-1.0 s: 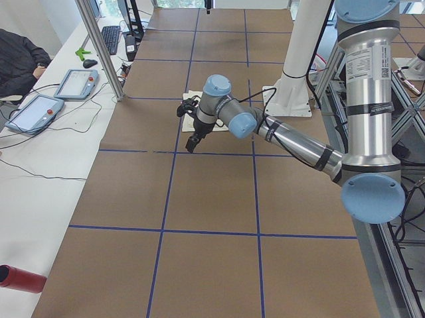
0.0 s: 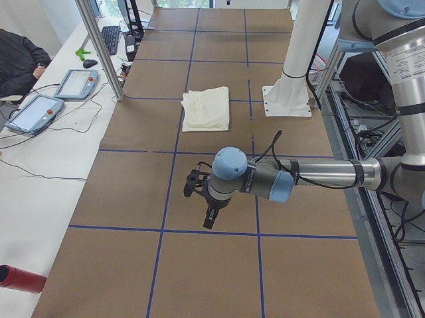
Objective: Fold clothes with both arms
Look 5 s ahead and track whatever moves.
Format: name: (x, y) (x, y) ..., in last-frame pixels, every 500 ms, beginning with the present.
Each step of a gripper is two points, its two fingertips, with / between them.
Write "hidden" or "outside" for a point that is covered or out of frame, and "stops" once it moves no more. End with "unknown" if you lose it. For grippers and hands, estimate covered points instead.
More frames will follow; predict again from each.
robot's left gripper: (207, 223)/(215, 201) (213, 230)/(221, 207) (224, 233)/(229, 210) (220, 226)/(224, 202) stops

